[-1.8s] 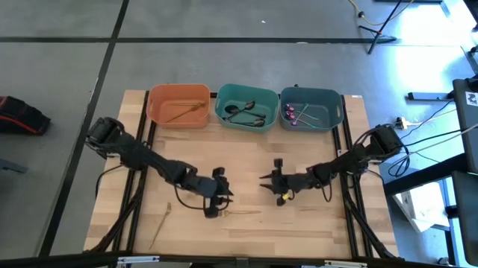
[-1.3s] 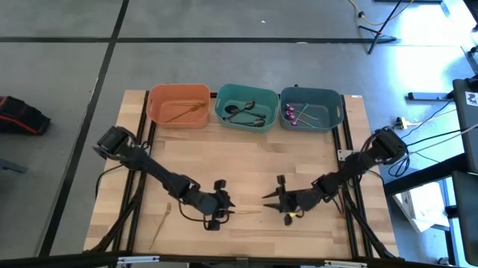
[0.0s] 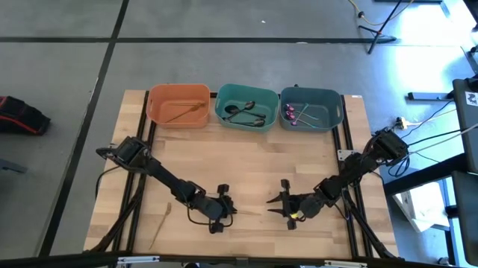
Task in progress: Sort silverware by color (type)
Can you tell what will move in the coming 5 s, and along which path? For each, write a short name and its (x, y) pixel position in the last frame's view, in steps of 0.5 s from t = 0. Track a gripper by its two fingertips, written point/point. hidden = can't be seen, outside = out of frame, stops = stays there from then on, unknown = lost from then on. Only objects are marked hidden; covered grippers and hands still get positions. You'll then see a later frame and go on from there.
gold fork: (241, 212) (228, 185) (214, 157) (199, 129) (187, 105) (185, 111) stops
robot's left gripper: (236, 211)/(236, 212) (233, 199)/(233, 199) (220, 166)/(220, 166) (203, 130)/(203, 131) (184, 105)/(185, 105) (180, 108)/(180, 109) (178, 104)/(182, 107) (197, 115)/(200, 119) (202, 159)/(203, 163) (181, 202)/(183, 205) (164, 217)/(168, 220)
robot's right gripper: (267, 210)/(266, 203) (266, 198)/(266, 192) (263, 177)/(264, 171) (257, 171)/(257, 165) (257, 170)/(257, 165) (255, 168)/(254, 163) (254, 161)/(254, 156) (254, 167)/(253, 162) (256, 184)/(254, 178) (258, 194)/(256, 189) (259, 195)/(257, 190)

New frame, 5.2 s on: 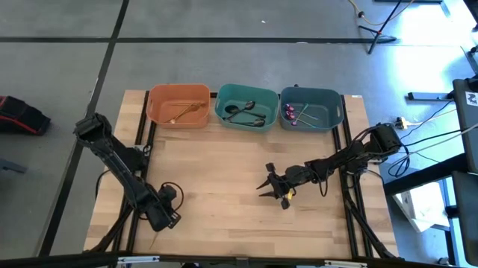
gold fork: (161, 224) hidden hidden hidden hidden (187, 113) (181, 117) (181, 117) hidden hidden (181, 117)
robot's left gripper: (166, 212)/(169, 215) (168, 211)/(169, 213) (178, 207)/(178, 207) (204, 167)/(204, 167) (200, 124)/(200, 124) (195, 102)/(195, 102) (188, 105)/(188, 105) (189, 103)/(191, 107) (210, 115)/(211, 119) (210, 129)/(210, 133) (205, 131)/(206, 135)
robot's right gripper: (259, 195)/(256, 190) (258, 194)/(256, 188) (258, 193)/(256, 188) (259, 194)/(258, 189) (259, 188)/(258, 183) (260, 187)/(259, 181) (259, 180)/(258, 175) (259, 180)/(258, 175) (261, 172)/(260, 166) (263, 157)/(263, 154) (271, 149)/(271, 149)

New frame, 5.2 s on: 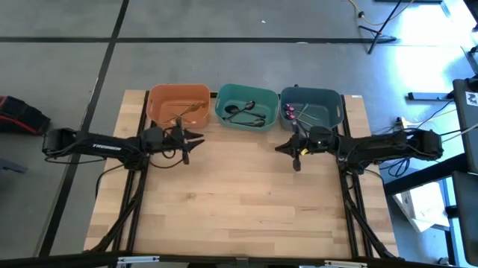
robot's left gripper: (204, 136)/(205, 140) (201, 138)/(201, 141) (196, 140)/(196, 144) (191, 139)/(191, 143) (191, 143)/(191, 147) stops
robot's right gripper: (274, 149)/(274, 149) (282, 148)/(282, 148) (286, 149)/(286, 149) (289, 149)/(289, 149) (291, 149)/(291, 149) (292, 149)/(292, 149) (295, 145)/(295, 145) (301, 140)/(301, 140) stops

